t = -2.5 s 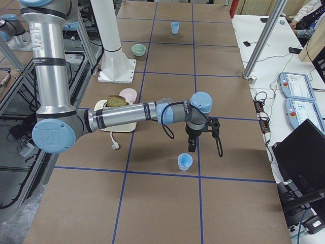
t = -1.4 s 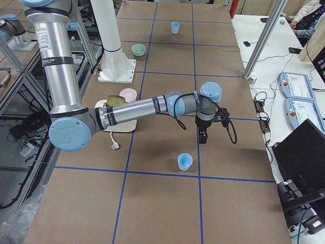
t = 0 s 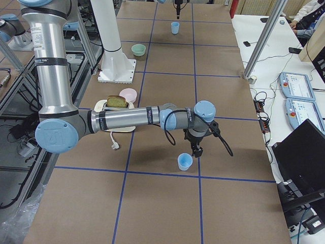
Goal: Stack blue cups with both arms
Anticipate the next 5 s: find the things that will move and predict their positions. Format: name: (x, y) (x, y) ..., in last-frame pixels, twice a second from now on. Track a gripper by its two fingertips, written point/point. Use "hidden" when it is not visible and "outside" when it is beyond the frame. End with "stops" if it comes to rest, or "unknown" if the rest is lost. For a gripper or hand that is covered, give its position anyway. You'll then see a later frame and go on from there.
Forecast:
light blue cup: (175, 28) (175, 28) (174, 28) (174, 28) (174, 25) (175, 25) (180, 29) (181, 35) (178, 42) (176, 48) (175, 54)
robot's left gripper: (178, 16)/(178, 20) (174, 19)/(174, 23) (173, 22)/(173, 25) (174, 25)/(174, 27) (173, 25)/(173, 25) (175, 21)/(175, 22) (181, 24)/(181, 24) (179, 35)/(179, 35) (176, 41)/(176, 41) (174, 45)/(175, 46) (173, 52)/(173, 52)
robot's right gripper: (186, 140)/(193, 155) (181, 146)/(190, 161) (184, 149)/(192, 164) (186, 151)/(195, 165) (189, 158)/(198, 172) (189, 160)/(197, 173) (189, 161)/(196, 173) (188, 162)/(195, 173) (188, 161)/(194, 172) (188, 161)/(193, 170) (190, 164)/(190, 165)

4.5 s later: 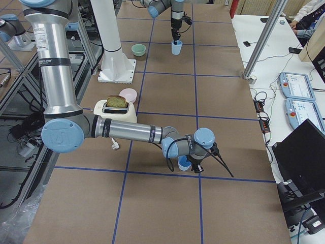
light blue cup: (184, 162) (186, 158) (189, 153) (191, 149) (195, 136) (197, 111) (196, 90) (190, 78) (184, 66) (179, 58) (176, 57)
light blue cup: (176, 48) (176, 53) (175, 59) (174, 64) (174, 66) stops
robot's left gripper: (175, 45)/(175, 45) (173, 51)/(173, 51) (173, 58)/(173, 58) (172, 62)/(173, 62) (172, 63)/(172, 64) (172, 64)/(172, 64) (172, 64)/(172, 65) (173, 60)/(174, 62) (177, 47)/(178, 51) (184, 36)/(183, 40) (185, 30)/(185, 34)
robot's right gripper: (188, 161)/(193, 170) (190, 165)/(190, 165) (193, 160)/(193, 161) (196, 152)/(196, 152) (201, 139)/(201, 139) (205, 111)/(206, 111) (200, 87)/(200, 87) (194, 73)/(194, 74) (185, 65)/(185, 65) (180, 59)/(181, 59) (176, 58)/(176, 59)

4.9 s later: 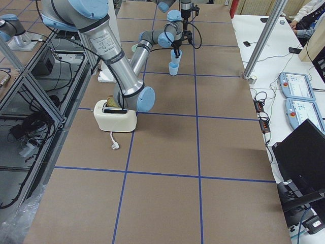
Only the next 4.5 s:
light blue cup: (176, 56) (175, 58) (174, 59) (174, 61) (174, 64) (174, 66) stops
robot's left gripper: (185, 31)/(185, 35) (185, 30)/(184, 34) (185, 30)/(184, 34) (185, 30)/(185, 34) (186, 30)/(185, 33) (188, 24)/(187, 27) (191, 12)/(189, 17) (193, 3)/(190, 7) outside/(190, 3) outside/(189, 2)
robot's right gripper: (177, 58)/(177, 58) (175, 59)/(175, 59) (175, 61)/(175, 61) (174, 61)/(174, 62) (176, 58)/(178, 63) (190, 58)/(193, 67) (203, 75)/(206, 85) (198, 102)/(201, 115) (186, 125)/(188, 140) (178, 145)/(176, 162)

